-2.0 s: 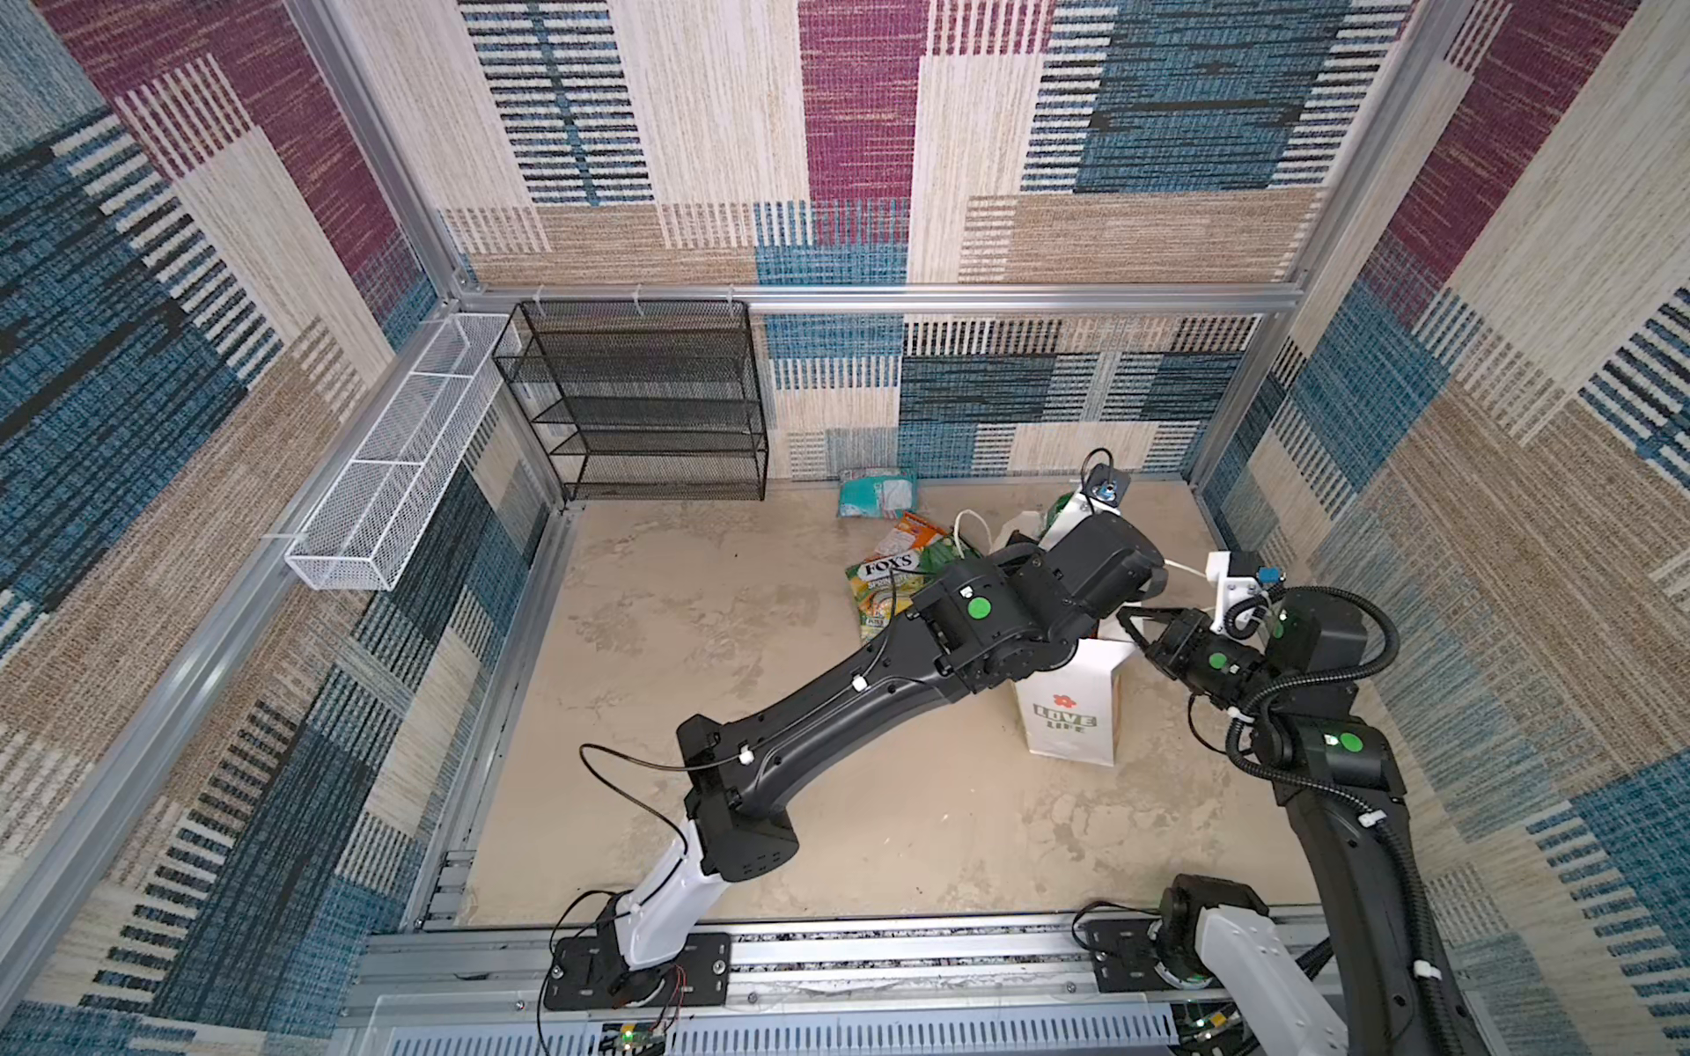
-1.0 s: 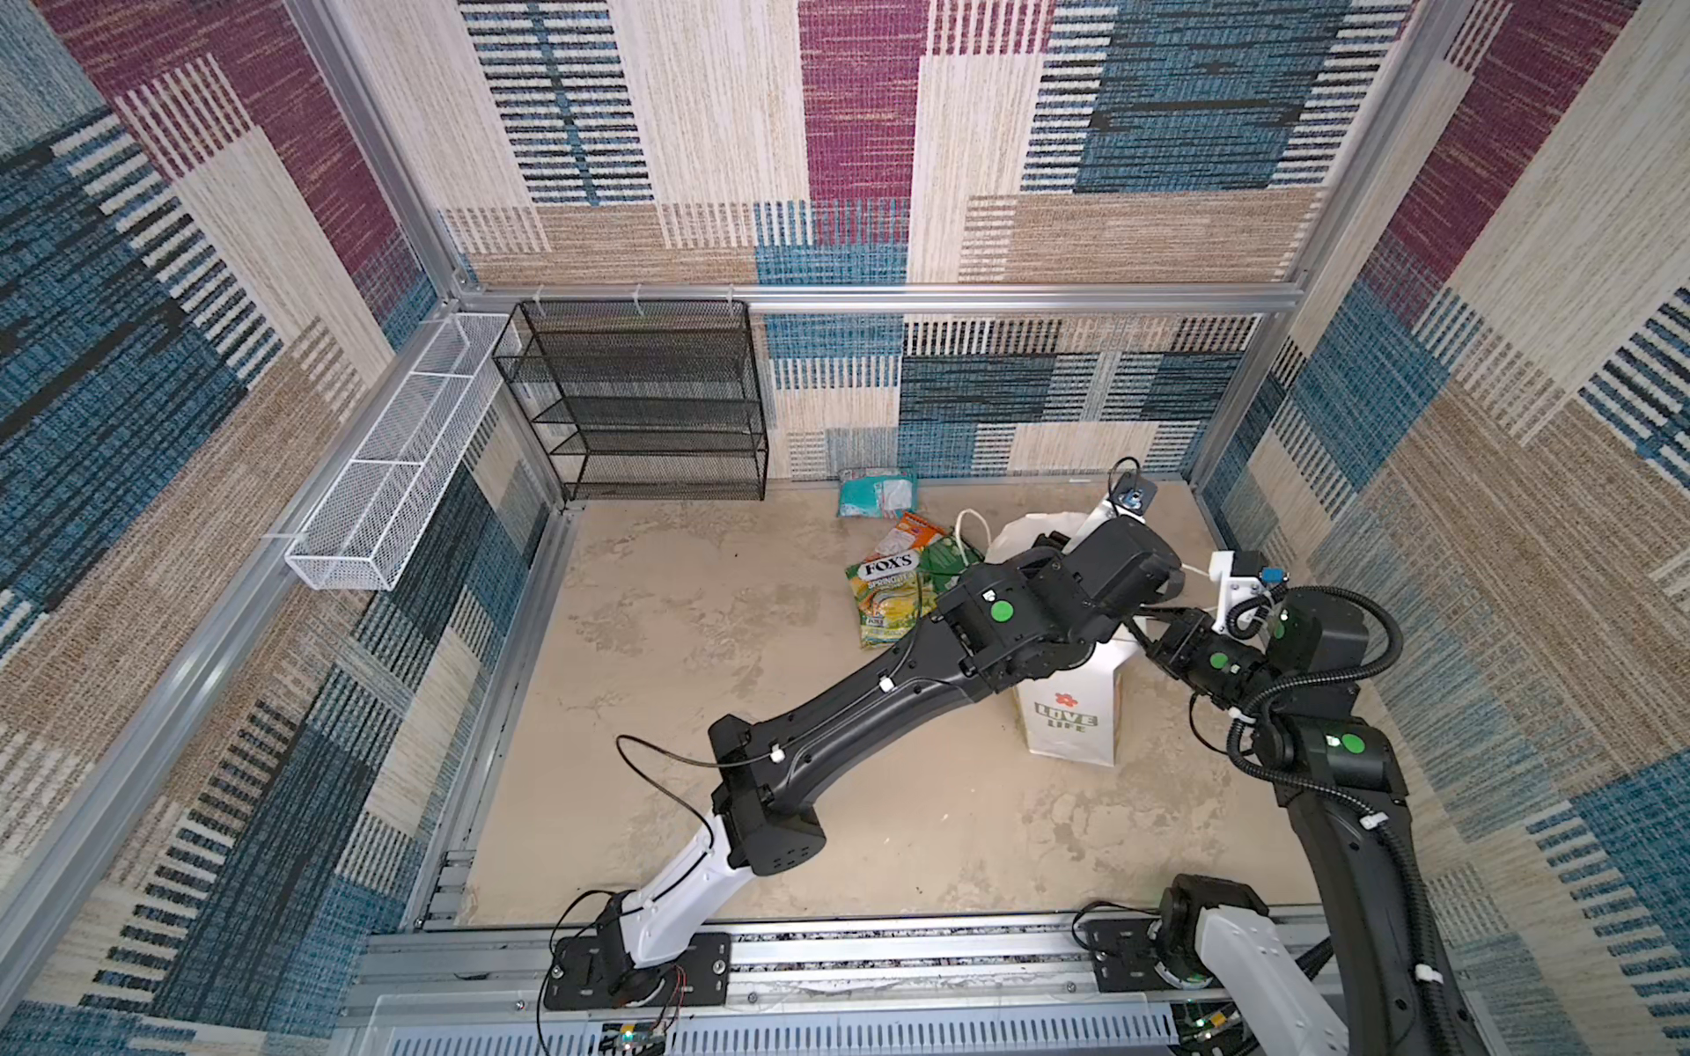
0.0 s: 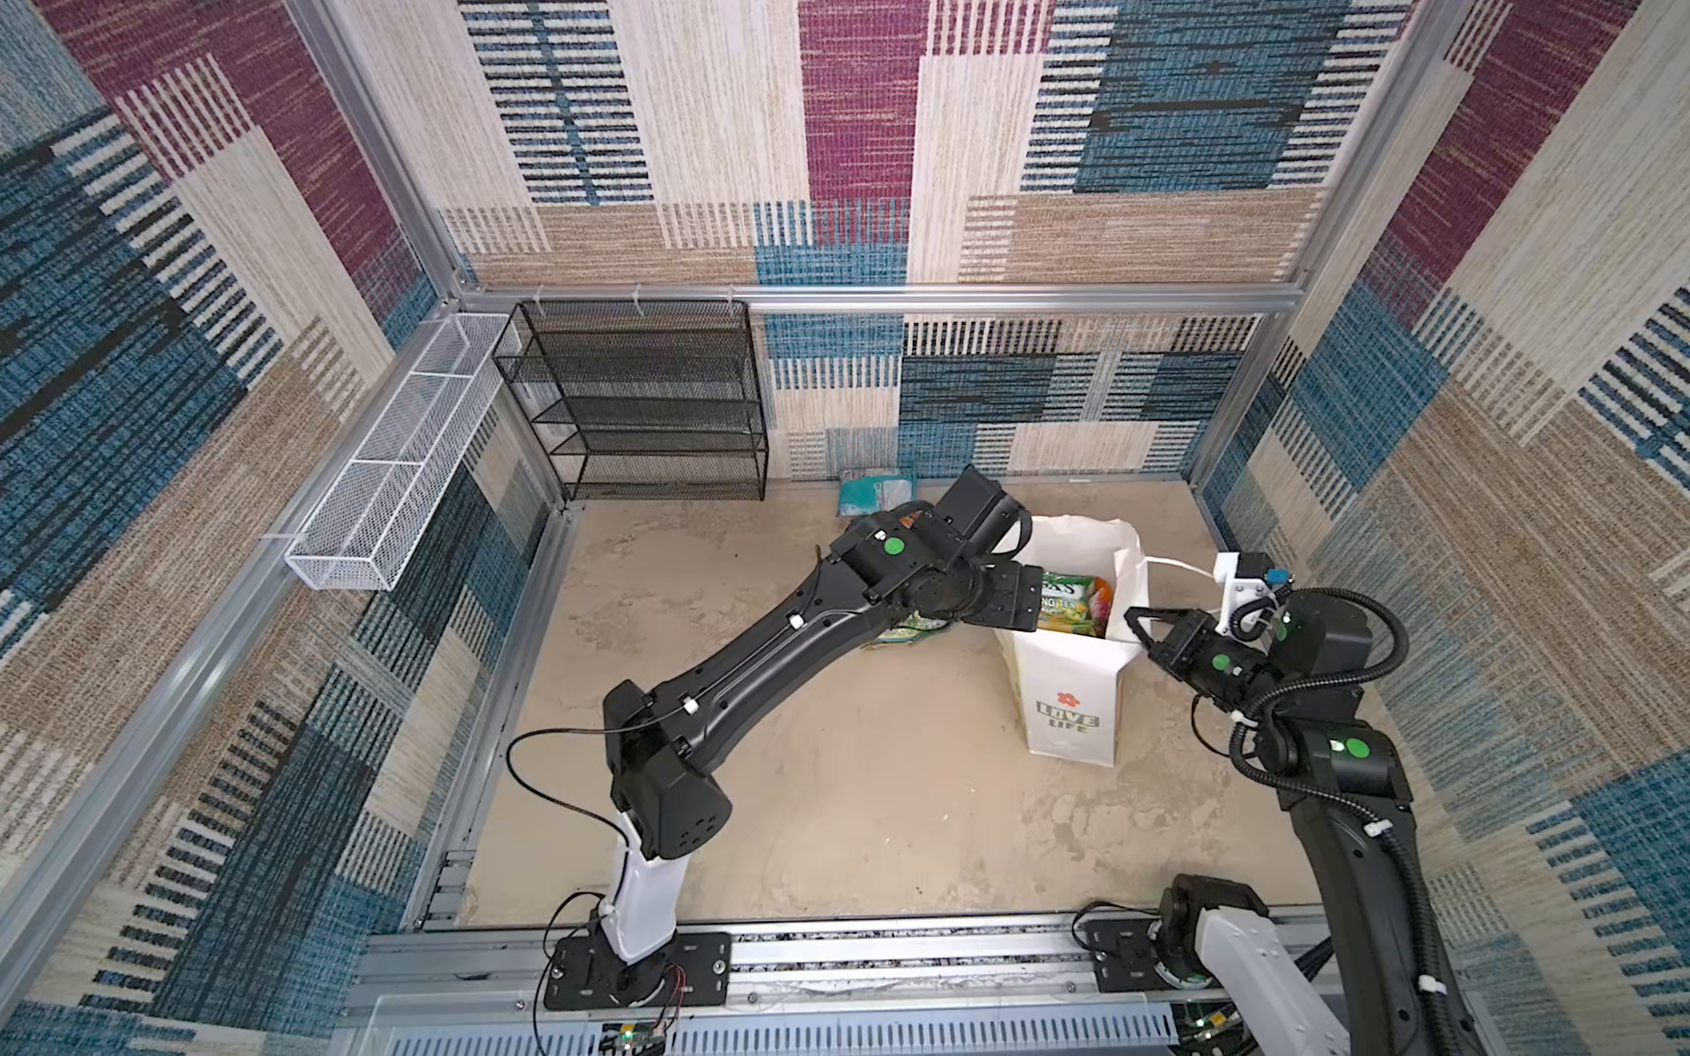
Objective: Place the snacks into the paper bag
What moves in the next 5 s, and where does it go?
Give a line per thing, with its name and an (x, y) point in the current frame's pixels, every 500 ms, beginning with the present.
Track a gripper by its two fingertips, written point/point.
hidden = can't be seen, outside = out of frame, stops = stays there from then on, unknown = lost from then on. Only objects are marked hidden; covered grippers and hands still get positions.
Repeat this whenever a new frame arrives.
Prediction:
white paper bag: (1069, 642) (1072, 639) (1064, 620) (1004, 612) (887, 602) (827, 620) (819, 634) (790, 652) stops
green and yellow candy packet: (1067, 607) (1064, 605) (1056, 605) (982, 583) (869, 576) (805, 602) (811, 615) (784, 631) stops
robot's left gripper: (968, 597)/(1038, 604) (980, 587)/(1013, 588) (1038, 581)/(1040, 581) (935, 576)/(938, 576) (792, 585)/(795, 584) (748, 615)/(750, 615) (736, 622)/(739, 622) (721, 623)/(723, 623) stops
robot's right gripper: (1128, 612)/(1128, 612) (1131, 614)/(1131, 615) (1134, 604)/(1135, 604) (1075, 578)/(1076, 578) (950, 560)/(951, 560) (882, 575)/(885, 575) (874, 477)/(920, 474) (987, 517)/(1037, 529) (983, 544)/(1025, 559) (961, 545)/(994, 557) (962, 582)/(974, 588)

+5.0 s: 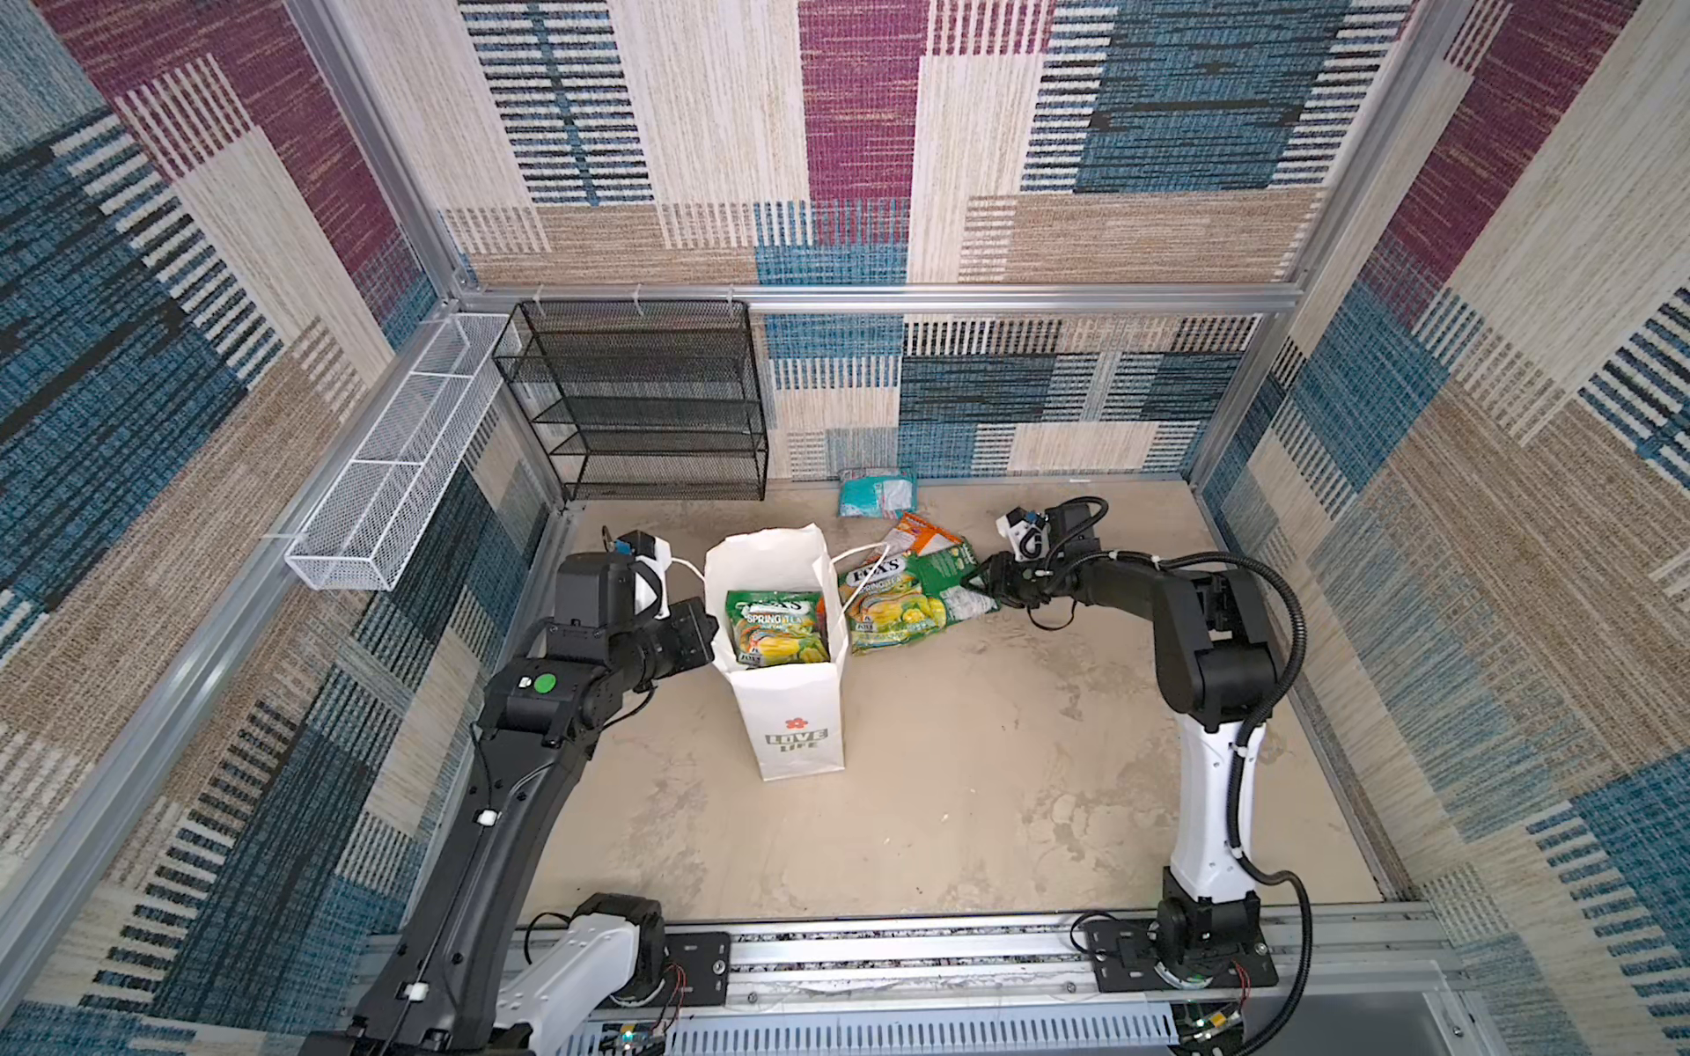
green snack packet: (951, 581) (948, 583) (1014, 520) (931, 482) (837, 501) (789, 568) (778, 605) (789, 628) stops
robot's right gripper: (962, 582)/(974, 588) (971, 586)/(973, 587) (1039, 518)/(1045, 520) (1024, 454)/(1030, 455) (850, 512)/(857, 511) (810, 575)/(819, 574) (785, 574)/(814, 566) (818, 515)/(878, 493) (955, 551)/(1015, 553) (926, 615)/(972, 624) (901, 625)/(936, 633)

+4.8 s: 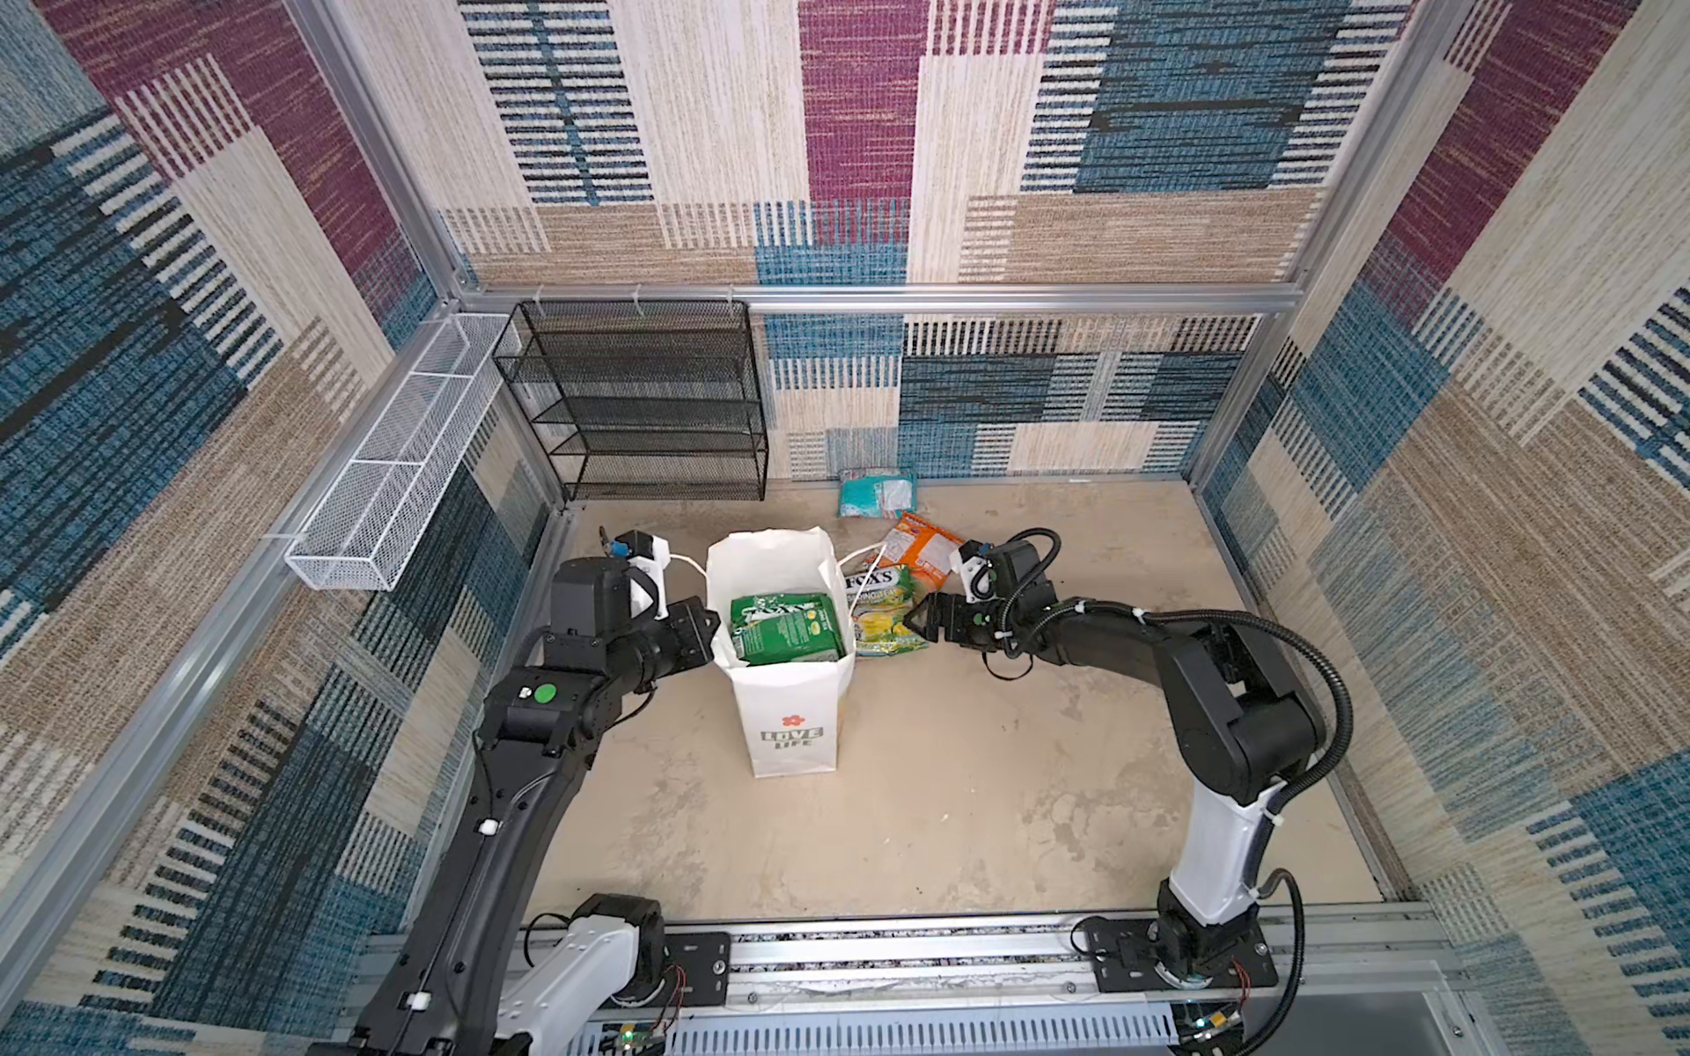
yellow-green Fox's candy packet: (879, 610) (879, 610) (885, 616) (906, 615) (983, 560) (966, 497) (851, 505) (796, 563) (784, 585) (789, 596) (787, 602)
robot's right gripper: (905, 621)/(944, 629) (891, 623)/(917, 627) (897, 636)/(900, 637) (922, 615)/(926, 616) (983, 574)/(989, 575) (1008, 478)/(1013, 478) (833, 500)/(840, 498) (781, 580)/(789, 576) (778, 602)/(798, 591) (827, 527)/(883, 503) (941, 523)/(1001, 528)

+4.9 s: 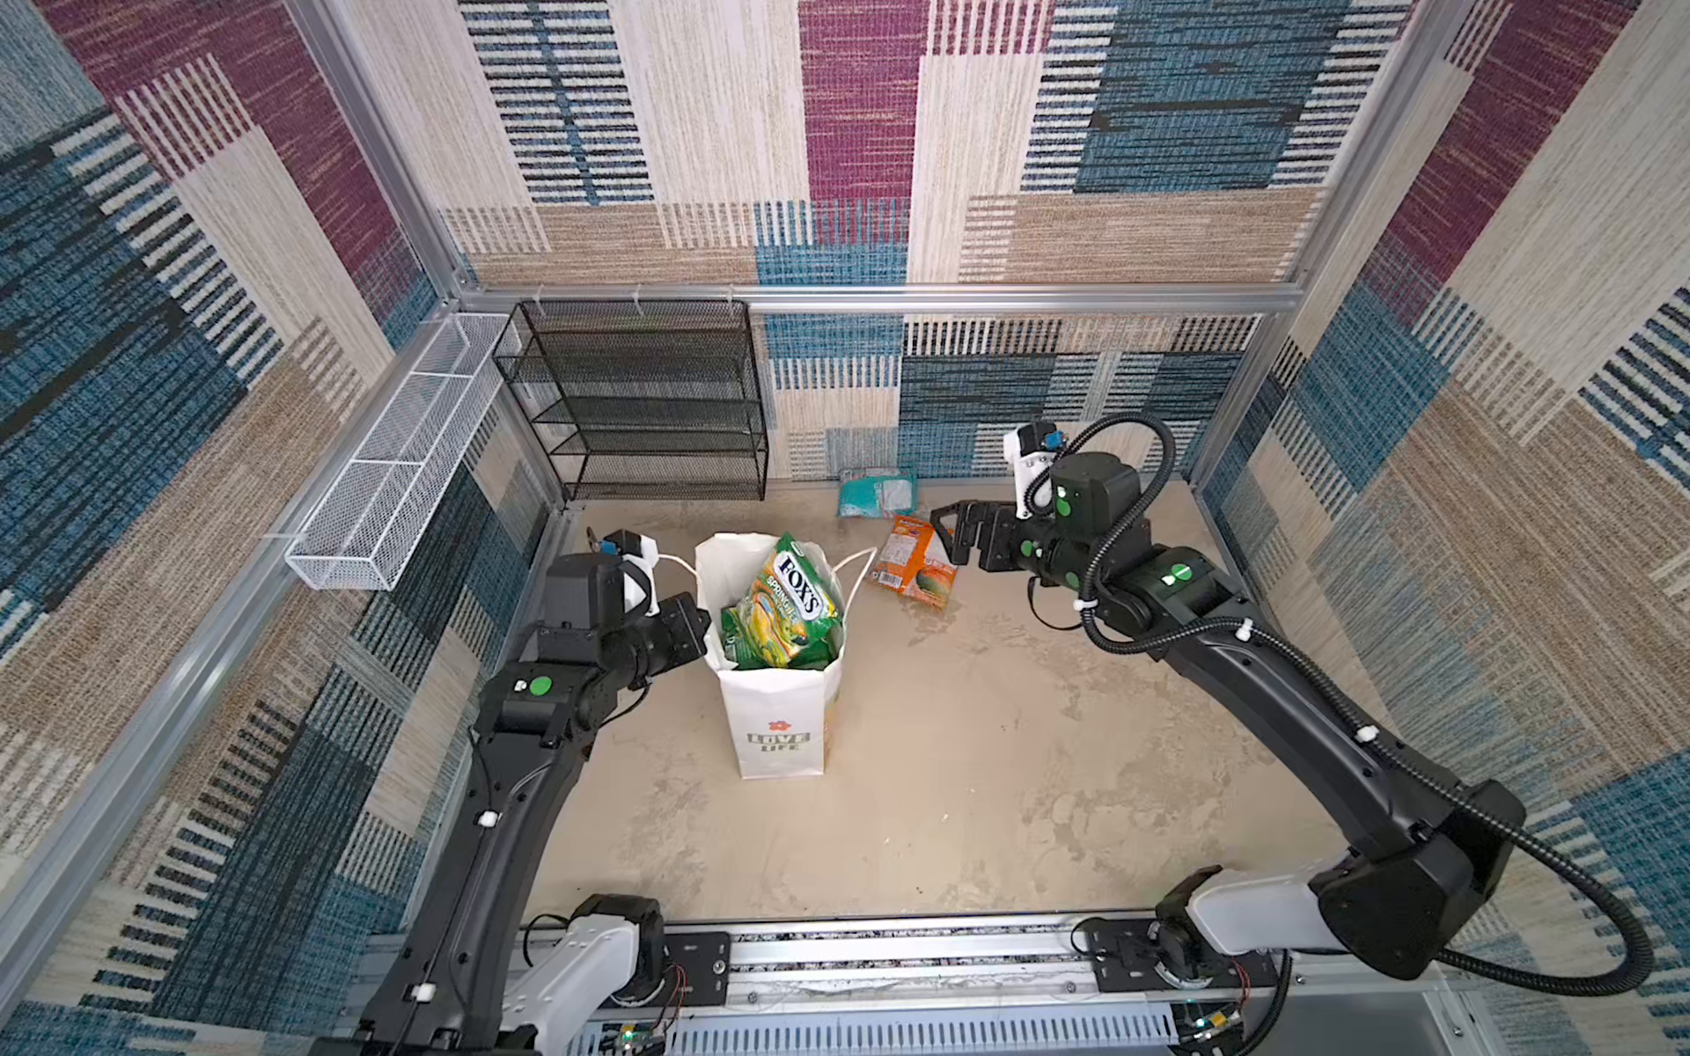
orange snack packet: (919, 562) (919, 562) (919, 562) (916, 563) (912, 569) (942, 579) (969, 573) (984, 505) (865, 508) (777, 572) (750, 583)
robot's right gripper: (934, 515)/(998, 516) (954, 538)/(1004, 555) (948, 521)/(986, 534) (943, 535)/(965, 543) (944, 555)/(945, 556) (959, 558)/(959, 559) (992, 548)/(993, 548) (1018, 456)/(1019, 456) (860, 434)/(860, 434) (762, 537)/(763, 537) (737, 547)/(738, 547)

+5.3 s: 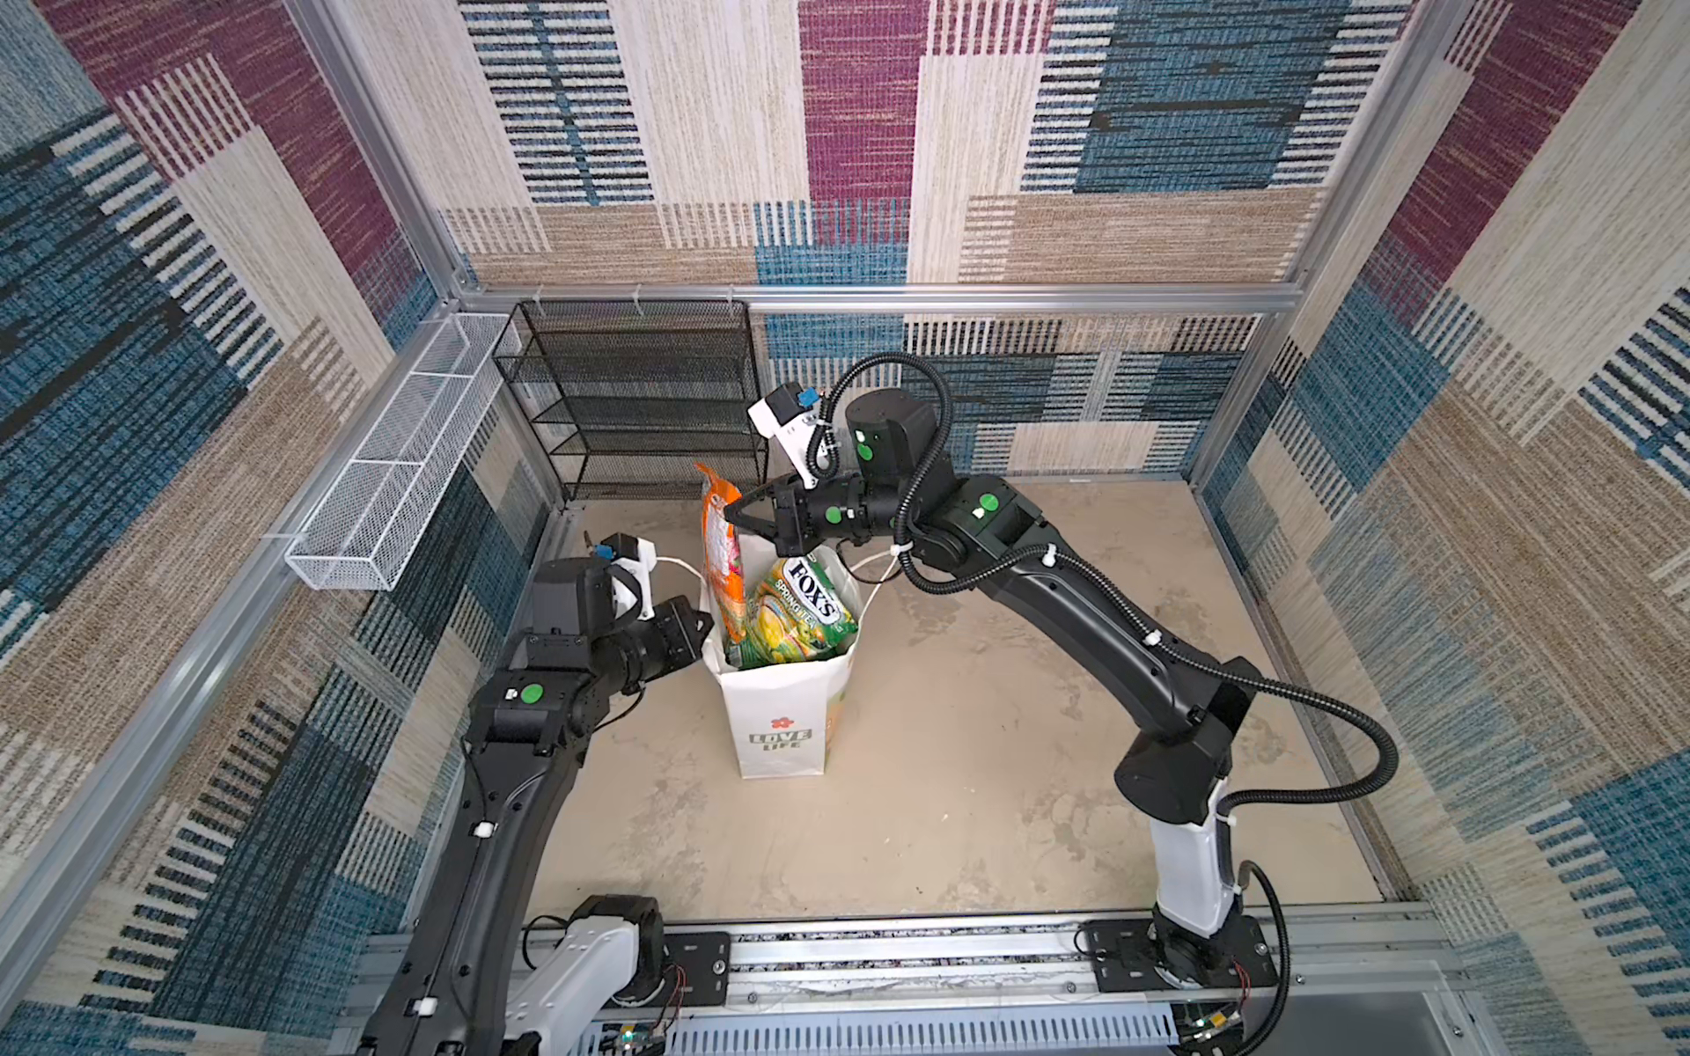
orange snack packet: (723, 562) (754, 597) (766, 609) (766, 618) (766, 621) (766, 623) (766, 623) (763, 627) (760, 631) stops
robot's right gripper: (726, 513)/(727, 513) (762, 570)/(763, 569) (802, 586)/(803, 586) (809, 588)/(833, 579) (770, 559)/(806, 546) (763, 601)/(805, 586) (758, 574)/(810, 556) (776, 585)/(832, 569) (752, 599)/(788, 587) (751, 622)/(773, 613) (759, 623)/(769, 619)

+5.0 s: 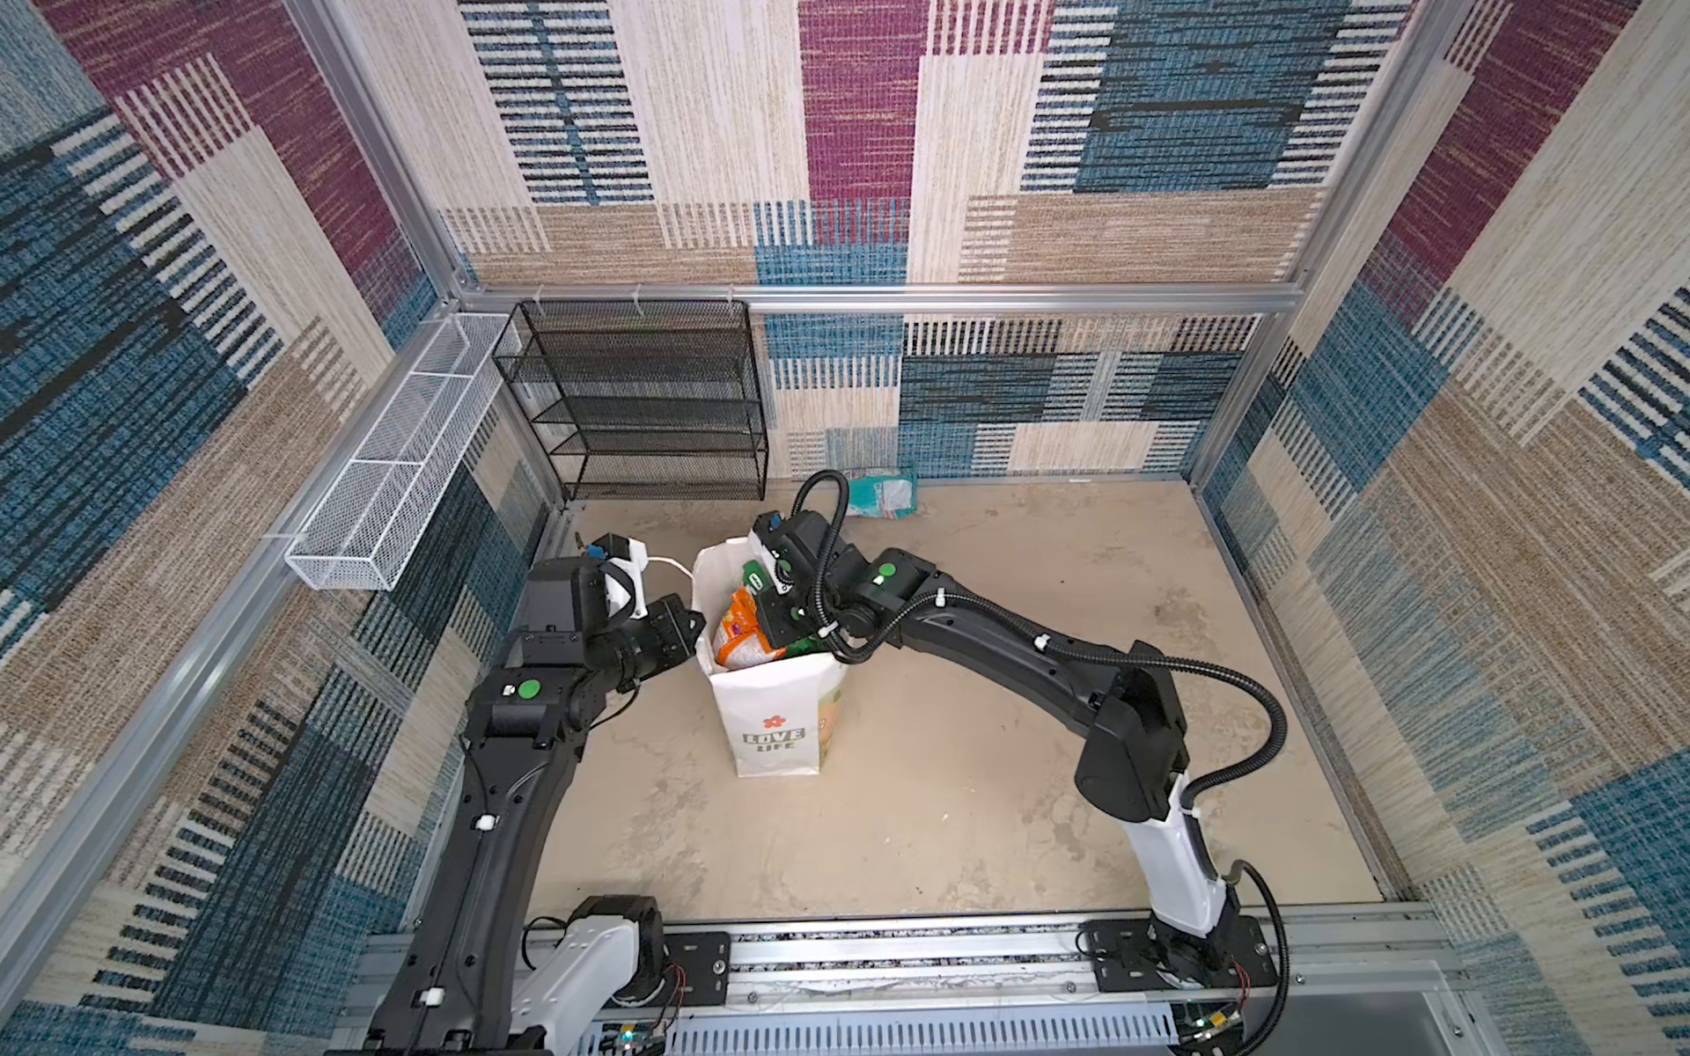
teal snack packet: (877, 494) (877, 494) (877, 494) (877, 494) (877, 494) (877, 494) (877, 494) (887, 494) (916, 504) (940, 453) (903, 449)
robot's right gripper: (760, 623)/(770, 619) (714, 571)/(773, 542) (858, 474)/(919, 464) (933, 500)/(977, 518) (899, 490)/(929, 509) (899, 497)/(917, 513) (904, 498)/(911, 507) (909, 501)/(909, 502) (932, 477)/(933, 478) (973, 427)/(974, 427) (865, 447)/(866, 447)

